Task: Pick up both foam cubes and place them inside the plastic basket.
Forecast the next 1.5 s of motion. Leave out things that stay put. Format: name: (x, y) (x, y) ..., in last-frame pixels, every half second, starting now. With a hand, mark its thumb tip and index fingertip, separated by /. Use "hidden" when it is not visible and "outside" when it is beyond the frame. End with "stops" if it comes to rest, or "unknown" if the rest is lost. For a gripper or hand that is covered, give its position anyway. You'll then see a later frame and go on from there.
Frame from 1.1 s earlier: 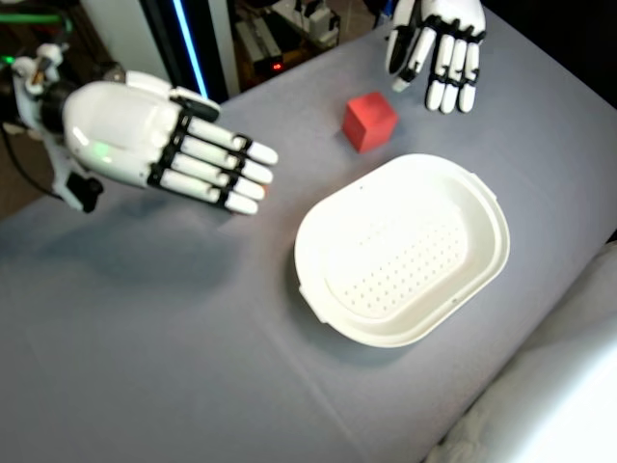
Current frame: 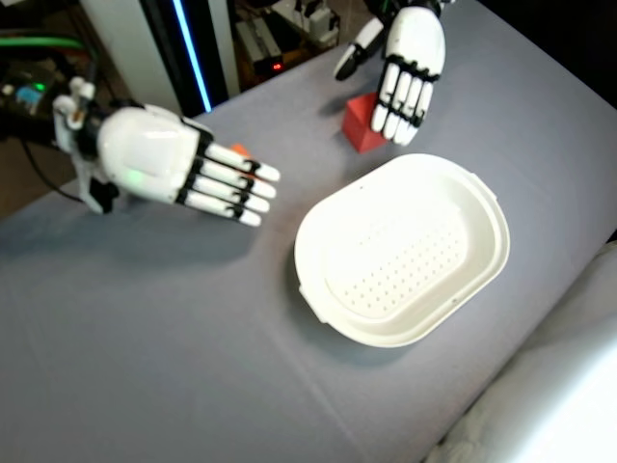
red foam cube: (369, 122) (367, 115) (425, 121) (439, 176)
orange foam cube: (237, 176) (237, 176) (292, 179) (355, 208)
left robot hand: (212, 136)/(280, 176) (216, 159)/(271, 186) (269, 155)/(331, 189) (343, 179)/(407, 242)
right robot hand: (338, 78)/(376, 130) (355, 93)/(360, 140) (409, 95)/(434, 145) (414, 159)/(474, 208)

